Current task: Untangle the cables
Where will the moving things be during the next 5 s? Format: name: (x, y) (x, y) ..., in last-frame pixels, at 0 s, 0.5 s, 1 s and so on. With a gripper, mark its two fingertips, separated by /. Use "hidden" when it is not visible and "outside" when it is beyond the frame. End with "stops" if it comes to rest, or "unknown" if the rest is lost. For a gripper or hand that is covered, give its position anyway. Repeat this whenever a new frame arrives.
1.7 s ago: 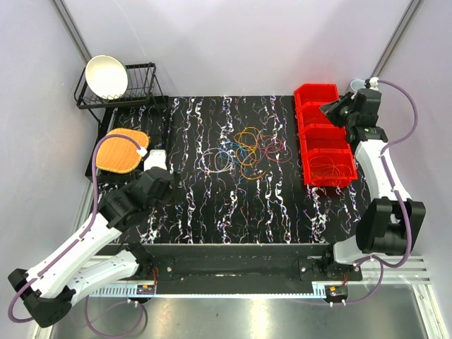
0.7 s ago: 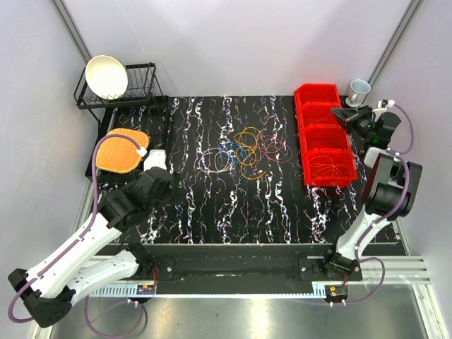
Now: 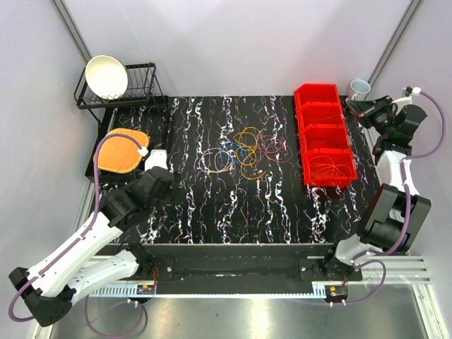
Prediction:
brown cable: (333, 124) (343, 127) (352, 129) (350, 132) (336, 135) (323, 137) (319, 141) (322, 142) stops
robot's right gripper: (349, 102)/(349, 102) (357, 109)/(357, 109) (371, 105)/(371, 105) (367, 112)/(367, 112) (332, 120)/(332, 120) (325, 128)/(325, 128) (320, 141)/(320, 141) (322, 113)/(330, 126) (343, 119)/(352, 131) (353, 137)/(359, 144) (347, 140)/(351, 144)

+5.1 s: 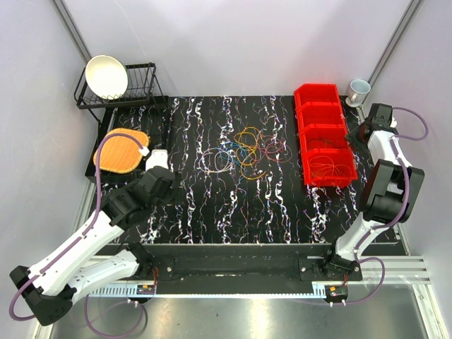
robot's left gripper: (151, 190)/(178, 191) (152, 191)/(179, 191) (157, 189)/(184, 190) (189, 181)/(213, 184) (213, 170)/(230, 174) (222, 168)/(234, 172) (229, 167)/(230, 167) (230, 160)/(230, 160) (222, 114)/(222, 114) (220, 129)/(220, 129) (223, 132)/(223, 132)
robot's right gripper: (347, 140)/(350, 144) (341, 140)/(346, 146) (353, 124)/(364, 137) (316, 121)/(328, 133) (298, 136)/(311, 146) (297, 140)/(310, 149) (297, 140)/(310, 150) (297, 140)/(309, 149) (282, 139)/(294, 147) (254, 139)/(263, 147) (236, 146)/(246, 148)

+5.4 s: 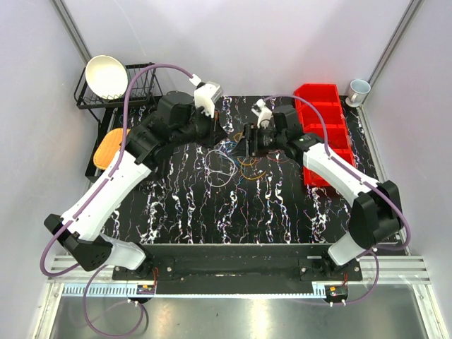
white cable: (220, 167) (227, 172) (225, 168) (237, 152) (266, 117) (298, 105) (315, 101) (319, 106) (320, 112) (318, 117) (316, 116)
robot's left gripper: (227, 134)/(227, 134) (228, 135)/(228, 135) (227, 135)/(227, 135) (204, 132)/(227, 141) (172, 178)/(197, 183) (165, 187)/(191, 187) (156, 192)/(182, 190) stops
robot's right gripper: (230, 155)/(240, 154) (227, 159)/(236, 158) (228, 161)/(232, 161) (234, 157)/(234, 157) (276, 109)/(276, 109) (315, 98)/(315, 98) (329, 94)/(329, 94) (327, 106)/(327, 106) (333, 107)/(333, 107) (328, 94)/(332, 109) (318, 90)/(322, 101)

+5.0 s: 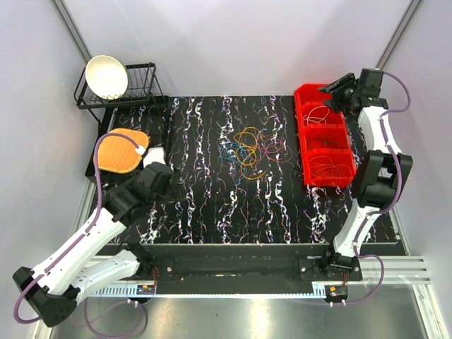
robot's left gripper: (154, 192)/(181, 190) (169, 193)/(194, 191) (197, 180)/(219, 179) (174, 189)/(198, 189) (154, 195)/(179, 195) (150, 193)/(176, 193) (148, 193)/(174, 192) stops
robot's right gripper: (319, 89)/(323, 101) (282, 115)/(289, 124) (280, 134)/(290, 141) (283, 142)/(294, 149) (279, 138)/(297, 148) (269, 139)/(288, 148) (267, 141)/(286, 150) (265, 140)/(284, 149) (268, 144)/(282, 150) (273, 148)/(273, 148) (274, 136)/(274, 136)

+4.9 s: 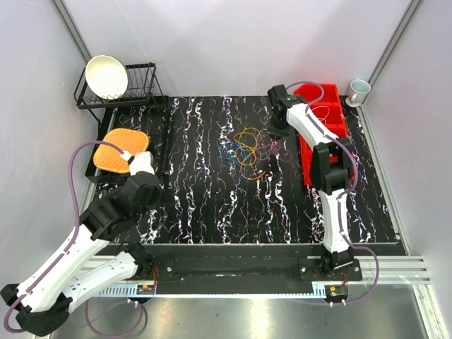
pink cable: (271, 148) (268, 129) (279, 92) (291, 74) (306, 68) (319, 66) (321, 73) (318, 84) (316, 94) hidden hidden
robot's right gripper: (274, 139)/(274, 139) (274, 116)/(274, 116) (291, 78)/(291, 78) (305, 62)/(305, 62) (319, 56)/(319, 56) (333, 56)/(333, 56) (331, 49)/(341, 58) (323, 52)/(339, 66) (309, 59)/(324, 73) (290, 89)/(303, 103) (263, 121)/(278, 132)

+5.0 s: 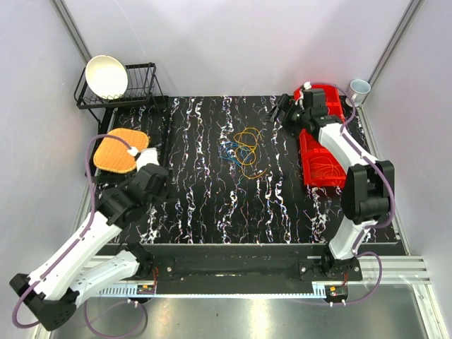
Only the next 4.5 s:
blue cable: (235, 156) (235, 156) (235, 156) (235, 156) (234, 158) (230, 140) (225, 137) (227, 158) (223, 152) (222, 151)
yellow cable: (249, 150) (249, 150) (249, 150) (249, 150) (248, 152) (243, 151) (246, 160) stops
robot's left gripper: (149, 192)/(173, 190) (188, 170)/(209, 168) (226, 147)/(243, 145) (235, 149)/(248, 147) (241, 147)/(241, 147) (239, 93)/(239, 93) (220, 80)/(220, 80) (227, 97)/(227, 97) (207, 103)/(207, 103) (205, 104)/(205, 104)
robot's right gripper: (263, 119)/(278, 130) (270, 135)/(287, 146) (285, 138)/(303, 151) (289, 144)/(306, 157) (289, 146)/(306, 159) (280, 143)/(295, 155) (274, 139)/(287, 150) (260, 146)/(269, 155) (248, 150)/(257, 160) (233, 157)/(242, 169)

